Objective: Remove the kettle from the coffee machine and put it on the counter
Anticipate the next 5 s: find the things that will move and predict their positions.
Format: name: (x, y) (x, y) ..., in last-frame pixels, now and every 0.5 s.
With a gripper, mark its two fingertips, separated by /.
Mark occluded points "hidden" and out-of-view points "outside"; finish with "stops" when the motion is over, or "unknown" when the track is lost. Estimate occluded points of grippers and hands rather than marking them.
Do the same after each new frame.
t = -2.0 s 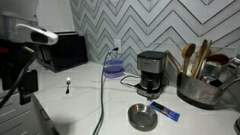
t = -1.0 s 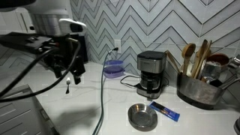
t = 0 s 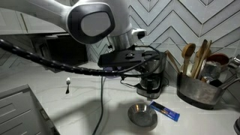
gripper: (143, 79)/(124, 80) (148, 80)/(129, 81) (149, 79)/(130, 79) (158, 79)/(140, 78) (161, 80)/(145, 79) (163, 80)/(147, 78) (161, 80)/(145, 78) (160, 80)/(147, 78) (153, 80)/(148, 79) (153, 79)/(148, 79) (153, 78)/(147, 77)

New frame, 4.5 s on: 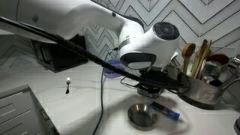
glass coffee kettle with black handle: (150, 82) (150, 82) (150, 82) (150, 82) (150, 82) (150, 82) (150, 82) (149, 83) (145, 85) (139, 87) (130, 86)
gripper: (153, 80)/(148, 79) (153, 78)/(147, 77) (153, 78)/(147, 78) (154, 78)/(147, 78) (153, 79)/(147, 79) (153, 79)/(148, 79) (153, 79)/(148, 79) (152, 80)/(147, 79) (149, 80)/(144, 81) (143, 80)/(138, 81) (134, 80)/(129, 81)

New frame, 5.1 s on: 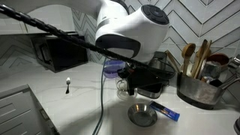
glass coffee kettle with black handle: (127, 85) (118, 82) (118, 82) (117, 82) (116, 85) (114, 85) (112, 85) stops
gripper: (131, 79)/(126, 80) (122, 78)/(117, 79) (122, 78)/(117, 79) (121, 78)/(117, 79) (120, 82)/(115, 83) (117, 83)/(113, 83) (116, 83)/(112, 84) (116, 83)/(111, 84) (120, 82)/(107, 85) (122, 83)/(107, 85) (125, 79)/(107, 78)

